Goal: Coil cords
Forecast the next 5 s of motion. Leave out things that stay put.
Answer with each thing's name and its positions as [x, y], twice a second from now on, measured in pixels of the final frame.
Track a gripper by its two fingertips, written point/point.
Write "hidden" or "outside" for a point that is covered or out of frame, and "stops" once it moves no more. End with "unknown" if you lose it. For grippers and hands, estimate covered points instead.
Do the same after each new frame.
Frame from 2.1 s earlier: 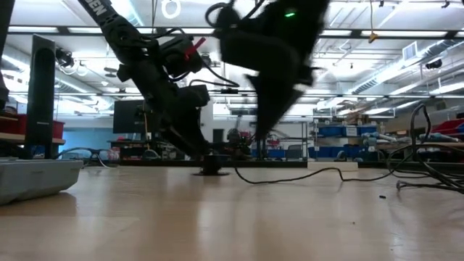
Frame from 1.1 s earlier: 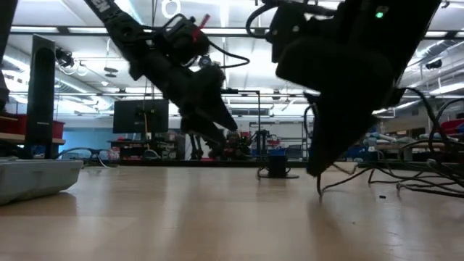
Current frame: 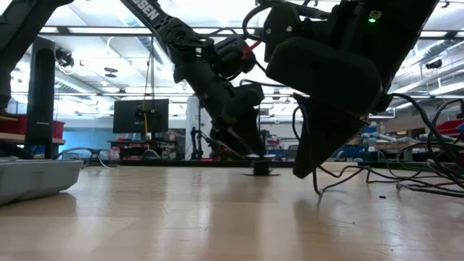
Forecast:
black spool: [261, 165] [240, 165] [253, 166] [257, 166] [255, 166] [225, 165] [195, 166] [181, 168] [178, 168] [175, 168] [174, 168]
black cord: [405, 165] [405, 165] [406, 165] [405, 165] [405, 165] [403, 167] [397, 173] [391, 178] [388, 177] [385, 176] [380, 175]
robot's left gripper: [246, 165]/[257, 163] [221, 167]/[231, 166] [193, 157]/[202, 154] [219, 138]/[228, 129] [239, 161]/[251, 154] [214, 166]/[224, 164] [173, 159]/[182, 156] [164, 159]/[173, 156] [187, 149]/[192, 139] [165, 167]/[168, 153] [171, 153]/[174, 137]
robot's right gripper: [300, 174]/[300, 174] [326, 178]/[326, 178] [343, 178]/[343, 178] [326, 175]/[326, 175] [320, 175]/[320, 175] [336, 177]/[336, 177] [402, 172]/[402, 172] [420, 153]/[420, 153] [230, 180]/[230, 180] [250, 144]/[251, 145] [279, 86]/[283, 94]

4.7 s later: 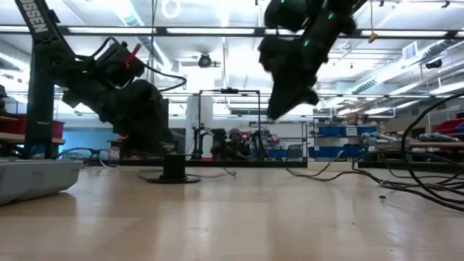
black cord: [386, 176] [376, 175] stops
robot's left gripper: [169, 156]/[172, 141] [172, 150]/[176, 134] [181, 137]/[183, 117] [164, 98]/[157, 77] [137, 75]/[123, 56] [124, 71]/[107, 55] [124, 66]/[106, 47] [124, 60]/[106, 40] stops
robot's right gripper: [267, 117]/[270, 120] [285, 81]/[290, 93] [310, 93]/[318, 104] [315, 92]/[320, 103] [317, 95]/[321, 106] [315, 97]/[319, 106] [307, 93]/[311, 103] [315, 80]/[315, 87] [354, 84]/[346, 95] [382, 65]/[368, 76] [380, 52]/[367, 63]

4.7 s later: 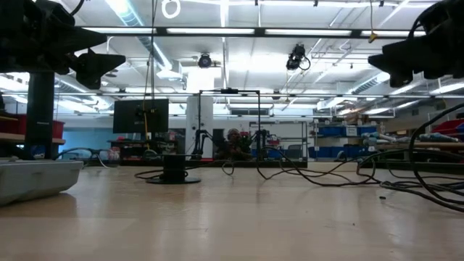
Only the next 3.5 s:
robot's right gripper: [383, 51]/[369, 61] [378, 53]/[367, 64] [375, 85]/[363, 89] [375, 97]/[362, 99] stops

